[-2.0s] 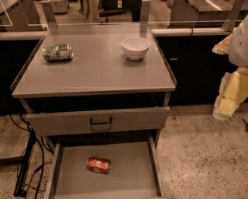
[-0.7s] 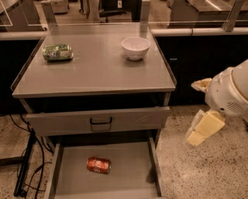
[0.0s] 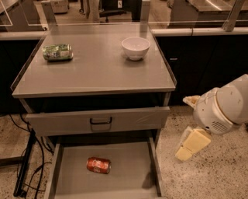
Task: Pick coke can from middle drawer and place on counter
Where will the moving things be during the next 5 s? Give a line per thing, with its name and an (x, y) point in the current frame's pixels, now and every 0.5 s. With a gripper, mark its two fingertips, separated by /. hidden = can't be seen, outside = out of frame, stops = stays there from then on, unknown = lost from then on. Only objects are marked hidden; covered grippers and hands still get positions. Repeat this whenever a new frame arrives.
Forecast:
robot gripper with yellow fingers: (177, 159)/(184, 100) (158, 170)/(168, 112) (140, 180)/(152, 124) (131, 180)/(145, 127) (127, 179)/(141, 128) (125, 178)/(139, 128) (122, 177)/(136, 128) (120, 179)/(134, 133) (118, 181)/(132, 138) (116, 183)/(129, 142) (112, 183)/(125, 143)

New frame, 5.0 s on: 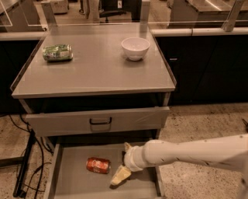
robot gripper with yellow fingers: (112, 183)/(125, 143) (106, 186)/(120, 147) (102, 188)/(115, 151) (98, 188)/(112, 152) (97, 187)/(111, 152) (99, 180)/(108, 156) (99, 175)/(107, 158) (99, 174)/(106, 158) (98, 172)/(106, 156) (98, 170)/(106, 154) (101, 170)/(108, 153)

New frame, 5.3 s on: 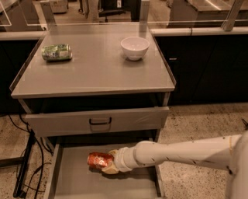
red coke can: (101, 161) (106, 157) (112, 148) (111, 144) (110, 131) (110, 117) (110, 103) (108, 92) (105, 82) (101, 74) (93, 68)
robot gripper with yellow fingers: (102, 169)/(109, 152) (108, 167)/(113, 148) (114, 159)/(120, 138) (113, 155)/(119, 134) (113, 143)/(118, 121) (114, 129)/(119, 106) (114, 115)/(119, 92) (112, 104)/(117, 79) (109, 93)/(114, 71) (104, 85)/(109, 63) (98, 79)/(102, 57)

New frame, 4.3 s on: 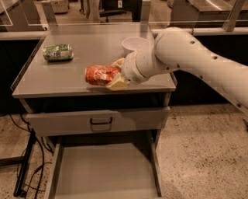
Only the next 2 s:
red coke can: (103, 75) (96, 70) (91, 69) (88, 69) (88, 70)
robot gripper with yellow fingers: (107, 87)/(112, 65) (100, 81)/(104, 59) (95, 78)/(99, 58) (92, 78)/(96, 59) (91, 79)/(95, 59)

